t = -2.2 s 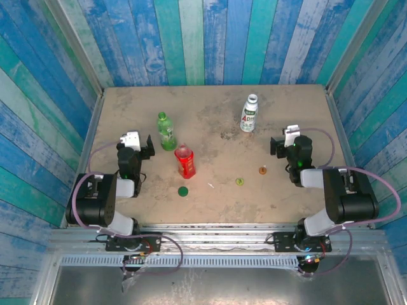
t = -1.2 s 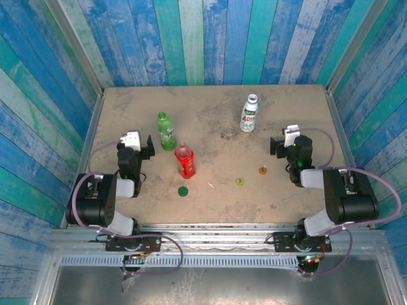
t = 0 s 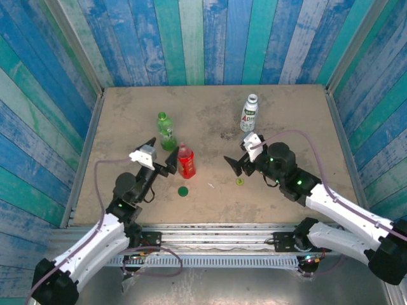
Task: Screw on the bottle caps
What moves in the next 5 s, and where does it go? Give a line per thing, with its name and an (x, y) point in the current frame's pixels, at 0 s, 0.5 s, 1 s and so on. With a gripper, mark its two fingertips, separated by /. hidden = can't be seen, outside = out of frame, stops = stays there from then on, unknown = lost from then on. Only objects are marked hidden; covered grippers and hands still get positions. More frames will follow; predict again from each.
red-label plastic bottle: (185, 161) (185, 161) (188, 162) (191, 162) (205, 162) (213, 163) stops
robot's left gripper: (156, 139)/(177, 147) (178, 148)/(195, 160) (183, 151)/(195, 160) (188, 151)/(197, 159) (209, 152)/(215, 163) (214, 152)/(219, 164) stops
robot's right gripper: (226, 156)/(244, 138) (222, 159)/(240, 141) (223, 158)/(241, 141) (230, 154)/(250, 140) (248, 150)/(272, 146) (262, 160)/(279, 161) (261, 169)/(272, 169) (259, 170)/(268, 169) (260, 169)/(266, 169) (245, 158)/(251, 156) (224, 148)/(230, 145)

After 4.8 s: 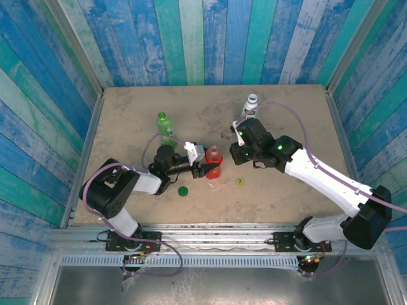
robot's right gripper: (231, 151)/(237, 148) (216, 148)/(222, 145) (211, 148)/(217, 145) (210, 148)/(215, 144) (210, 147)/(216, 143) (210, 151)/(217, 146) (208, 152)/(225, 140) (215, 144)/(222, 140) (215, 143)/(220, 140) (214, 146)/(220, 143) (217, 155)/(223, 152)

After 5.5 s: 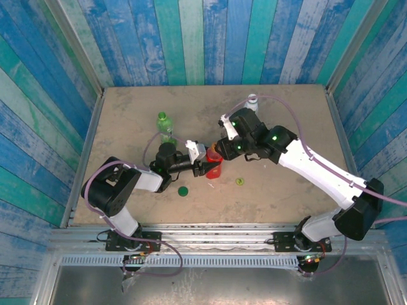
robot's right gripper: (216, 149)/(225, 144) (215, 145)/(222, 142) (215, 147)/(221, 144) (215, 148)/(220, 145) (213, 147)/(218, 145) (211, 146)/(217, 143) (210, 149)/(219, 144) (210, 148)/(221, 142) (210, 149)/(217, 145) stops

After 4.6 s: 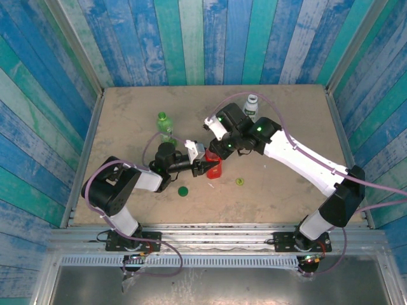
robot's right gripper: (210, 150)/(215, 145) (211, 150)/(215, 145) (207, 153)/(217, 146) (208, 150)/(222, 140) (207, 142)/(217, 138) (209, 146)/(217, 142) (210, 147)/(217, 143) (210, 148)/(215, 144) (211, 151)/(214, 146) (211, 152)/(214, 146) (211, 148)/(216, 143)

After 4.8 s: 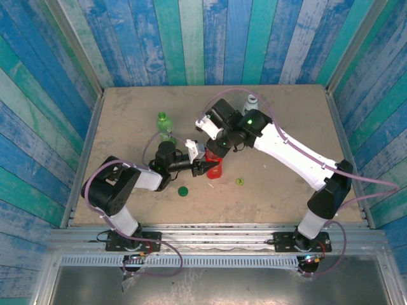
robot's left gripper: (216, 153)/(219, 163) (216, 153)/(219, 163) (216, 153)/(219, 163) (216, 152)/(219, 163) (216, 152)/(219, 163) (216, 152)/(219, 163) (216, 153)/(219, 163) (216, 153)/(219, 164) (215, 152)/(219, 162) (216, 154)/(219, 165) (219, 160)/(220, 172)
robot's right gripper: (211, 149)/(215, 144) (211, 150)/(215, 144) (210, 156)/(219, 139) (208, 140)/(225, 131) (210, 147)/(219, 143) (210, 147)/(217, 144) (211, 149)/(216, 144) (212, 151)/(214, 145) (211, 148)/(216, 143) (213, 154)/(223, 141) (218, 163)/(219, 150)

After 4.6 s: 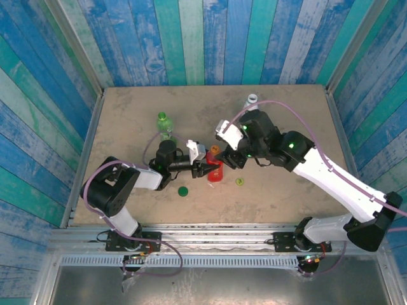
red-label plastic bottle: (215, 164) (215, 167) (216, 169) (217, 163) (216, 160) (217, 168) (218, 173) (217, 162) (212, 151) (211, 154) (212, 160)
orange bottle cap: (215, 149) (215, 152) (216, 155) (217, 147) (216, 143) (217, 151) (217, 158) (217, 146) (216, 136) (217, 144) hidden
robot's left gripper: (217, 156)/(219, 166) (219, 161)/(219, 173) (219, 162)/(219, 173) (217, 154)/(220, 165) (217, 149)/(223, 158) (219, 161)/(221, 172) (222, 167)/(221, 179) (219, 149)/(223, 160) (213, 138)/(221, 146) (210, 148)/(217, 159) (210, 155)/(214, 167)
robot's right gripper: (215, 157)/(224, 142) (217, 163)/(217, 151) (214, 159)/(214, 152) (214, 151)/(217, 145) (216, 145)/(224, 140) (219, 159)/(223, 144) (212, 165)/(212, 155) (212, 145)/(215, 138) (214, 131)/(221, 128) (227, 149)/(235, 133) (223, 169)/(220, 156)

